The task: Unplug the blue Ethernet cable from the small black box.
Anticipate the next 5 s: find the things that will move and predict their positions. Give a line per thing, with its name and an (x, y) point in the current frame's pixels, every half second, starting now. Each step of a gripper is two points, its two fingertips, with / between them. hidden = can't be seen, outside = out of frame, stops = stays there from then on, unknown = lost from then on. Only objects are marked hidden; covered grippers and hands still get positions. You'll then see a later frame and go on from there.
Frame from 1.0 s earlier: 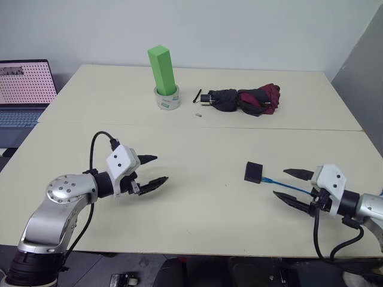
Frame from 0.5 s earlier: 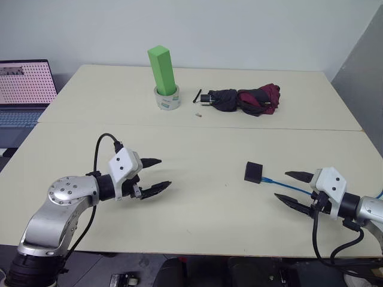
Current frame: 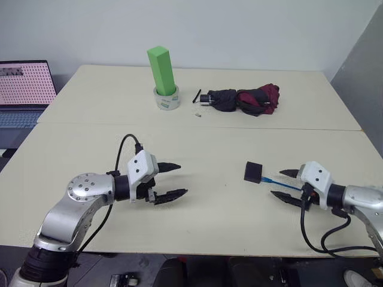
small black box: (253, 172) (253, 172) (251, 170) (222, 160) (210, 161) (207, 163) (205, 166) stops
blue Ethernet cable: (330, 195) (330, 195) (328, 193) (305, 168) (290, 167) (286, 170) (281, 176) (285, 172) stops
left gripper: (181, 167)/(188, 190) (191, 175)/(196, 200) (191, 175)/(198, 196) (202, 162)/(208, 174) (212, 159)/(214, 168) (211, 161)/(212, 168) (208, 164)/(209, 170) stops
right gripper: (279, 172)/(271, 191) (269, 173)/(266, 185) (264, 175)/(263, 179) (237, 160)/(238, 165) (227, 158)/(228, 166) (227, 156)/(228, 171) (228, 155)/(227, 175) (219, 163)/(217, 177) (219, 164)/(217, 173) stops

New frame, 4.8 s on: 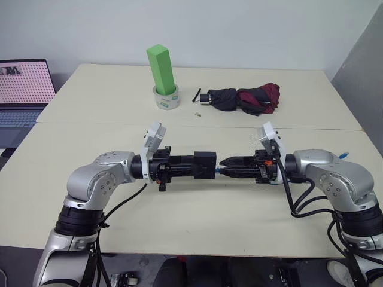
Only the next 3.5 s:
small black box: (205, 165) (205, 165) (205, 165) (200, 170) (194, 169) (180, 151) (157, 139) (149, 141)
blue Ethernet cable: (284, 172) (284, 172) (284, 172) (288, 177) (296, 175) (301, 168) stops
left gripper: (208, 164)/(208, 170) (208, 164)/(208, 170) (209, 164)/(209, 170) (203, 170)/(203, 175) (197, 169)/(197, 174) (181, 150)/(185, 155) (155, 137)/(162, 141) (143, 145)/(157, 151)
right gripper: (220, 163)/(218, 172) (218, 165)/(217, 174) (217, 167)/(217, 173) (224, 169)/(223, 173) (241, 155)/(240, 158) (244, 141)/(238, 154) (227, 143)/(217, 169) (224, 146)/(214, 170)

